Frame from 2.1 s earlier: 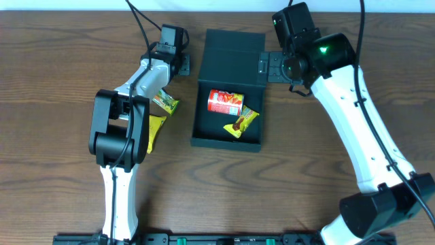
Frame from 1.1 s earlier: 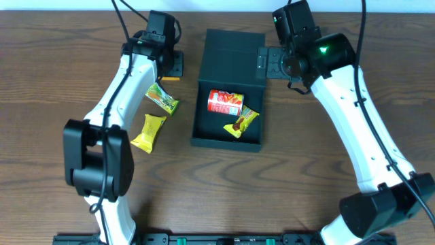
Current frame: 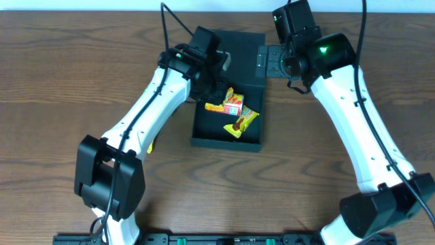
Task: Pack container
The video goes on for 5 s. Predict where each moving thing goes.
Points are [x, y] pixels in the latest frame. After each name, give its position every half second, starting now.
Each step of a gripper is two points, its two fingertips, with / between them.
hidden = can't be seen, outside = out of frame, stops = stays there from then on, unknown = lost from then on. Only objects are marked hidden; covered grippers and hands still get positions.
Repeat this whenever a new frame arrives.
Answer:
yellow and brown snack bar: [242, 122] [242, 122] [242, 123] [241, 125] [241, 125] [241, 125] [241, 125] [240, 126] [238, 127] stops
small yellow-orange packet: [220, 101] [243, 106] [245, 111] [247, 116] [247, 116] hidden [245, 117] stops
left gripper: [215, 103]/[225, 93] [236, 107]/[246, 95] [235, 102]/[245, 87] [229, 95]/[237, 78] [170, 77]/[170, 54] [166, 77]/[166, 53] stops
right gripper: [259, 47]/[257, 76] [260, 48]/[259, 76] [261, 51]/[260, 79] [263, 57]/[262, 84] [259, 93]/[260, 118] [237, 107]/[237, 129] [245, 103]/[245, 123] [253, 106]/[253, 124] [253, 107]/[251, 125] [252, 108]/[250, 125] [246, 92]/[244, 113]

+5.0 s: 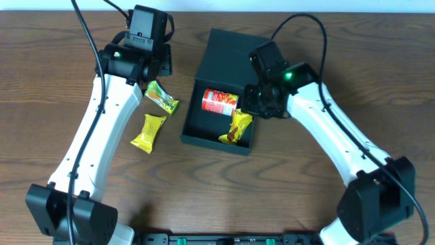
black box with open lid: [226, 92] [226, 92] [226, 92] [226, 92] [232, 90] [241, 86] stops
small red can: [220, 102] [219, 102] [218, 102] [217, 101] [223, 99] [233, 97] stops
yellow and brown snack bar: [236, 129] [236, 129] [236, 130] [237, 130] [244, 127] [258, 122] stops
small yellow-orange packet: [242, 118] [240, 118] hidden [243, 108] [249, 106] [259, 101] stops
left gripper: [167, 75]/[167, 51] [167, 71]/[167, 47] [167, 71]/[167, 47] [167, 71]/[167, 47] [167, 71]/[167, 47] [167, 71]/[167, 47] [166, 82]/[164, 59] [154, 104]/[183, 72] [157, 110]/[180, 85] [157, 110]/[178, 86] [156, 109]/[176, 87]
right gripper: [247, 91]/[244, 112] [240, 106]/[238, 124] [239, 103]/[236, 120] [239, 97]/[236, 113] [247, 86]/[245, 102] [260, 73]/[258, 91] [271, 22]/[268, 50] [311, 17]/[303, 46] [317, 18]/[309, 48] stops

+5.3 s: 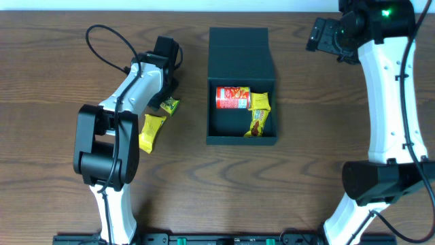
green snack bar: [162, 98] [163, 99] [164, 97] [165, 94] [165, 91] [199, 96] [216, 115] [216, 125] [216, 125] hidden hidden
left gripper: [156, 109]/[175, 87] [159, 108]/[173, 91] [160, 104]/[173, 90] [161, 97]/[173, 85] [161, 91]/[174, 80] [199, 91]/[210, 82] [228, 97]/[242, 90] [216, 83]/[226, 71] [184, 68]/[188, 45] [152, 70]/[153, 43] [134, 71]/[134, 42]
right gripper: [316, 19]/[308, 49] [317, 21]/[308, 50] [317, 20]/[308, 50] [316, 18]/[308, 48] [316, 16]/[308, 45] [317, 11]/[308, 40] [316, 9]/[307, 39] [300, 30]/[294, 59] [270, 63]/[267, 90] [233, 95]/[232, 121] [206, 119]/[209, 144]

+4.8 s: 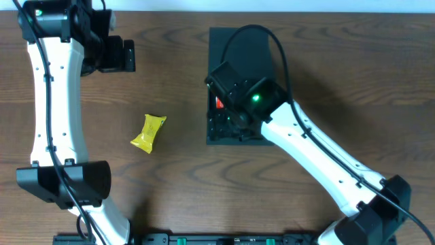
right gripper: [211, 114]/[211, 139] [200, 124]/[206, 148] [200, 120]/[205, 143] [200, 118]/[205, 140] [200, 116]/[205, 137] [223, 111]/[225, 128] [226, 111]/[230, 123] [220, 109]/[230, 122] [225, 108]/[235, 121] [230, 107]/[241, 121] [233, 106]/[245, 120]

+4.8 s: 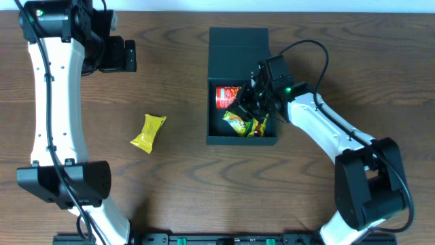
left gripper: [135, 70]/[133, 42] [135, 69]/[133, 40] [135, 67]/[133, 38] [133, 88]/[138, 61] [121, 140]/[122, 108] [125, 156]/[121, 126] [141, 149]/[131, 125] [156, 142]/[141, 125] [154, 140]/[143, 126] [153, 137]/[144, 126] [154, 132]/[145, 123]
right gripper: [232, 107]/[244, 120] [234, 105]/[246, 118] [235, 103]/[249, 116] [249, 56]/[247, 82] [285, 41]/[280, 71] [300, 35]/[293, 66] stops

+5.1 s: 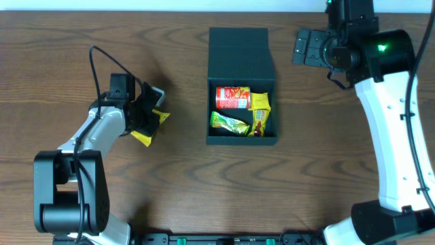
plain yellow snack bar: [150, 127] [152, 127] [152, 127] [152, 127] [154, 125] [155, 123] [158, 114] [192, 98] [226, 105] [235, 109] [236, 113]
left gripper: [154, 131]/[145, 121] [161, 127]/[144, 112] [162, 131]/[143, 115] [161, 134]/[145, 117] [160, 133]/[147, 118] [159, 130]/[150, 119] [162, 122]/[152, 111] [193, 110]/[185, 97] [222, 119]/[215, 105] [230, 122]/[222, 107] [231, 124]/[223, 109]

